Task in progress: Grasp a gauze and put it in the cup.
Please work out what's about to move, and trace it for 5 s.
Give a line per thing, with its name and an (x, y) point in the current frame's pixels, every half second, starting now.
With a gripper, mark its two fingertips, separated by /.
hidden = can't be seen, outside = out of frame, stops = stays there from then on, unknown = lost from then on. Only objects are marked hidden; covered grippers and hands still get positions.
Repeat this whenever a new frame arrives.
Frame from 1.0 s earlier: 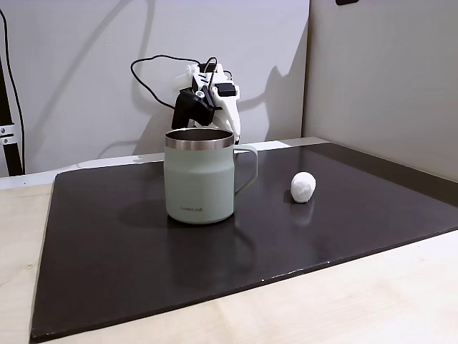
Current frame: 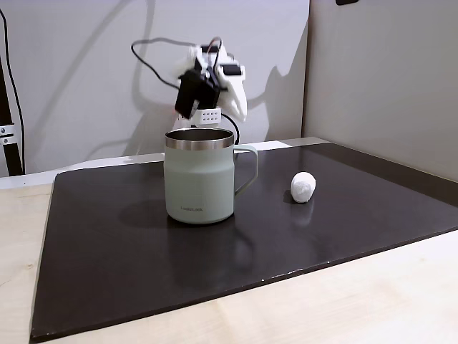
white gauze roll: (303, 187) (303, 187) (303, 187) (303, 187) (303, 187) (303, 187) (302, 187) (301, 186) (293, 185) (299, 154) (298, 87)
white robot gripper: (241, 123)/(244, 120) (247, 103)/(251, 101) (254, 84)/(258, 81) (255, 101)/(267, 97) (264, 128)/(298, 123) (276, 162)/(312, 159) (281, 182)/(315, 180) (283, 195)/(315, 194) (283, 193)/(302, 192) (291, 167)/(308, 164) (289, 102)/(307, 99)

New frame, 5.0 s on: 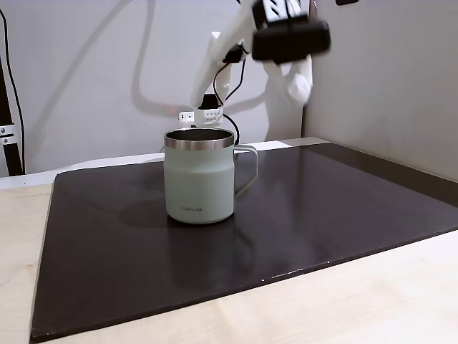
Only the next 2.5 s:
white gauze roll: (298, 87) (249, 73) (200, 59) (197, 78) (194, 96) (192, 107)
white robot gripper: (289, 102)/(307, 99) (244, 88)/(257, 84) (200, 73)/(207, 69) (197, 90)/(204, 87) (195, 108)/(201, 106) (193, 118)/(199, 117)

